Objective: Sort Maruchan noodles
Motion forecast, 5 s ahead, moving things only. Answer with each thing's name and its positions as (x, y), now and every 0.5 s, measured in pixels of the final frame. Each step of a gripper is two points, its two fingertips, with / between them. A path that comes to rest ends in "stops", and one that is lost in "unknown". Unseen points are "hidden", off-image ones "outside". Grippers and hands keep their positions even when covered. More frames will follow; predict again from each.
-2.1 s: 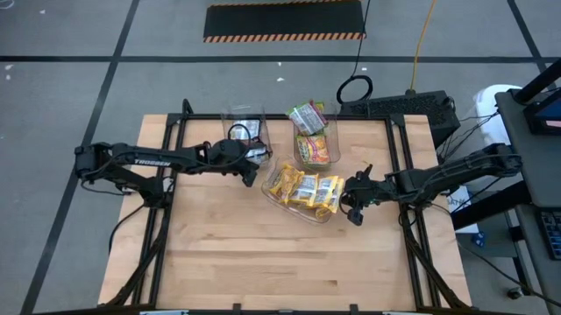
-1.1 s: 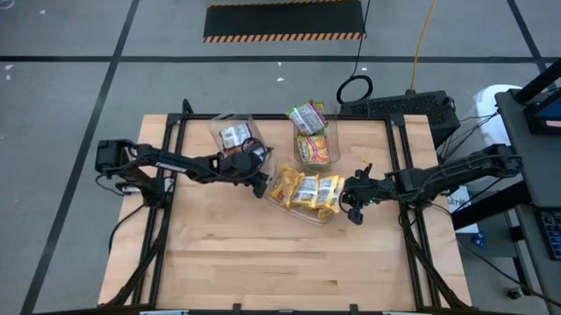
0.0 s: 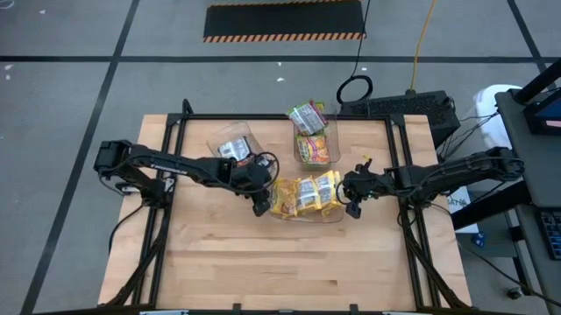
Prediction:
robot's left gripper: (271, 194)/(271, 195) (270, 206)/(270, 207) (262, 201)/(263, 202) (261, 199)/(262, 200) (261, 200)/(262, 201) (259, 200)/(260, 201) (257, 197)/(258, 198) (234, 189)/(235, 190) (209, 182)/(210, 182) (213, 174)/(214, 174) (216, 159)/(217, 159)
robot's right gripper: (336, 194)/(336, 194) (335, 192)/(335, 192) (331, 192)/(331, 192) (328, 192)/(328, 192) (328, 191)/(328, 189) (330, 190)/(330, 188) (334, 190)/(334, 188) (336, 185)/(336, 183) (333, 178)/(333, 178) stops

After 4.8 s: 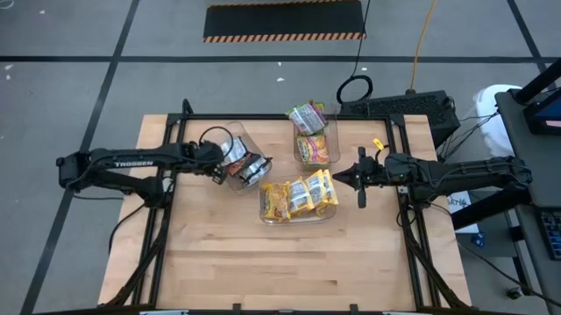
clear container of dark noodle packets: (237, 157) (247, 150) (254, 148) (257, 148) (260, 147) (264, 147) stops
robot's left gripper: (212, 165)/(213, 166) (221, 150)/(222, 151) (229, 150)/(230, 151) (218, 163)/(219, 164) (229, 163)/(230, 164) (238, 160)/(239, 161) (239, 162)/(240, 162) (236, 188)/(237, 189) (229, 189)/(230, 190) (209, 177)/(209, 178) (195, 173)/(195, 174)
robot's right gripper: (332, 177)/(332, 177) (332, 177)/(332, 177) (332, 177)/(332, 177) (332, 177)/(332, 177) (332, 177)/(332, 177) (332, 177)/(332, 177) (333, 177)/(333, 177) (340, 182)/(340, 182) (348, 177)/(348, 177) (364, 173)/(364, 173) (374, 170)/(374, 170)

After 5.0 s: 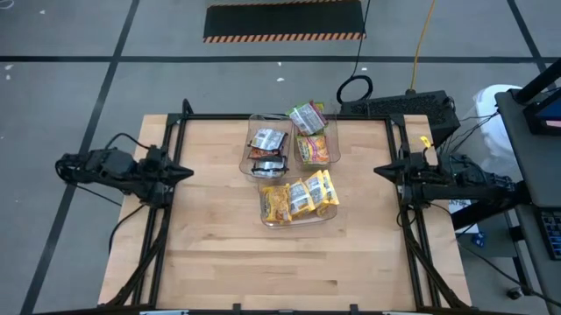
robot's left gripper: (195, 173)/(195, 174) (205, 182)/(205, 183) (213, 196)/(213, 197) (216, 202)/(216, 203) stops
robot's right gripper: (374, 170)/(374, 170) (367, 173)/(367, 173) (357, 179)/(357, 179) (353, 183)/(353, 183) stops

